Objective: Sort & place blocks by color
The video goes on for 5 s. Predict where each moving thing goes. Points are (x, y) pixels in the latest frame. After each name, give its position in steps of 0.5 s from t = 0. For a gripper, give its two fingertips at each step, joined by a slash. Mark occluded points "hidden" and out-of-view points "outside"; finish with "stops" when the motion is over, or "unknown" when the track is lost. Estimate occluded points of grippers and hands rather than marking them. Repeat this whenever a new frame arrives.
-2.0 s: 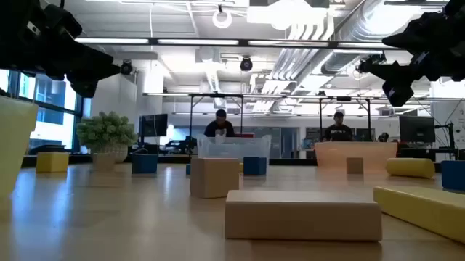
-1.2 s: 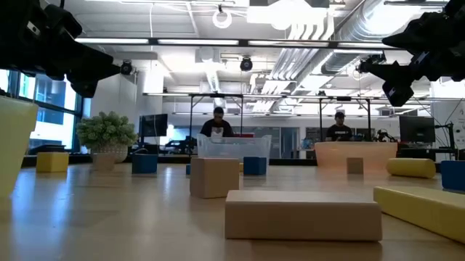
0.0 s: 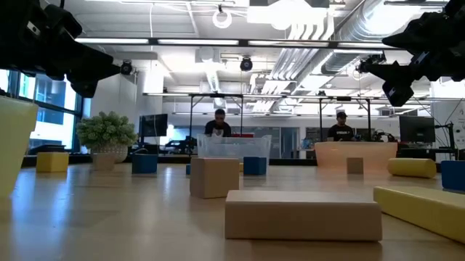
robot's left gripper: (121, 72)/(115, 65) (121, 72)/(115, 65) (121, 72)/(115, 65) (124, 62)/(119, 54) (125, 63)/(120, 54) (128, 64)/(126, 57) (131, 14)/(129, 6) outside (166, 42)/(170, 34) (167, 90)/(173, 84) (164, 127)/(173, 122)

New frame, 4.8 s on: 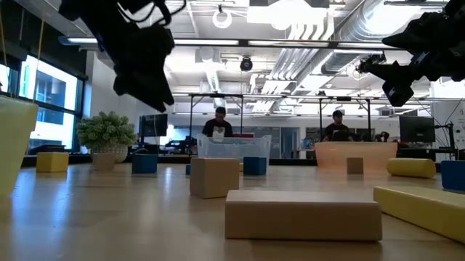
blue cube: (145, 163) (145, 163) (145, 163) (145, 163) (143, 164) (146, 156) (189, 106) (207, 73) (214, 51) (214, 59) (225, 95)
robot's left gripper: (166, 115)/(173, 109) (161, 140)/(171, 135) (144, 157)/(154, 155) (144, 159)/(153, 157) (141, 170)/(149, 170) (144, 169)/(147, 168) (193, 112)/(196, 108) (219, 71)/(224, 67) (214, 48)/(219, 44) (214, 60)/(219, 58) (226, 102)/(232, 100)

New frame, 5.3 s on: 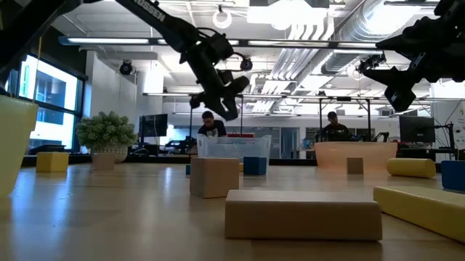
blue cube: (230, 115) (233, 135) hidden hidden hidden hidden hidden hidden hidden hidden hidden
robot's left gripper: (227, 117)/(233, 116) (230, 132)/(236, 130) (232, 131)/(238, 129) (231, 132)/(241, 128) (233, 112)/(243, 106) (219, 72)/(227, 66) (211, 50)/(218, 43) (214, 47)/(219, 38) (216, 44)/(221, 35) (212, 46)/(217, 37) (204, 64)/(209, 56)
robot's right gripper: (375, 49)/(363, 73) (375, 49)/(363, 74) (372, 51)/(362, 75) (372, 51)/(362, 75) (359, 49)/(354, 71) (362, 16)/(355, 39) (349, 35)/(350, 54) (348, 81)/(357, 95) (378, 118)/(394, 127) (398, 143)/(416, 146) (407, 167)/(424, 165)

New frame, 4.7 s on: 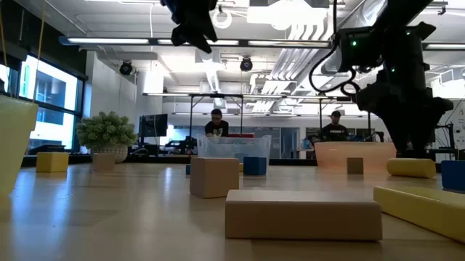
yellow cylinder: (411, 167) (411, 167) (413, 166) (366, 128) (338, 104) (344, 113) (349, 126) (354, 141) (356, 152) (355, 156) (352, 159)
robot's left gripper: (209, 53)/(214, 44) (206, 64)/(210, 56) (210, 62)/(215, 53) (210, 62)/(216, 53) (209, 62)/(216, 53) (209, 62)/(217, 52) (208, 64)/(216, 55) (208, 64)/(216, 55) (207, 65)/(215, 56) (205, 66)/(215, 57) (200, 68)/(210, 60)
robot's right gripper: (401, 152)/(418, 154) (405, 173)/(421, 170) (412, 170)/(418, 169) (350, 122)/(355, 123) (336, 108)/(340, 108) (338, 114)/(343, 113) (353, 137)/(359, 136) (352, 147)/(358, 146) (349, 152)/(358, 151) (347, 152)/(357, 151) (345, 149)/(356, 149)

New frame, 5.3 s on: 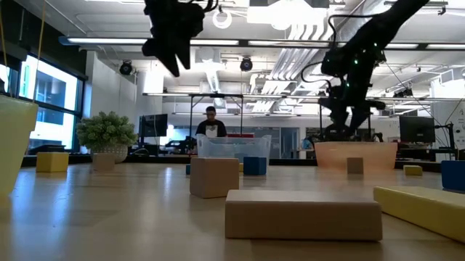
yellow cylinder: (348, 159) (339, 159) (332, 159) stops
tan cube: (103, 162) (103, 162) (103, 162) (103, 162) (104, 162) (105, 155) (92, 113) (75, 62) hidden hidden hidden
robot's left gripper: (176, 76)/(186, 70) (150, 97)/(159, 93) (119, 132)/(127, 132) (104, 150)/(112, 152) (102, 160)/(109, 162) (105, 156)/(107, 157) (114, 108)/(116, 103) (76, 72)/(71, 61) outside outside outside
robot's right gripper: (338, 133)/(349, 133) (318, 104)/(329, 108) (312, 100)/(322, 104) (310, 100)/(321, 104) (309, 99)/(320, 104) (300, 93)/(310, 100) (286, 83)/(296, 92) (297, 74)/(307, 86) (337, 69)/(342, 82) (390, 56)/(382, 74) (443, 47)/(415, 68)

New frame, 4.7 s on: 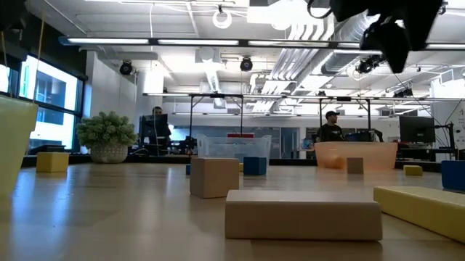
blue arch block: (456, 175) (456, 175) (456, 175) (455, 175) (454, 175) (448, 172) (393, 144) (310, 106) (265, 83) (252, 69) (250, 76)
robot's left gripper: outside outside outside outside outside (132, 42)/(130, 9) (169, 65)/(172, 45) (179, 75)/(183, 62) (180, 84)/(186, 74) (177, 89)/(185, 81) (175, 91)/(183, 83)
robot's right gripper: (417, 51)/(400, 72) (463, 41)/(431, 63) outside outside outside/(454, 168) outside/(457, 169) (400, 139)/(395, 142) (300, 97)/(302, 101) (257, 80)/(261, 84) (250, 64)/(253, 66) (251, 67)/(254, 68)

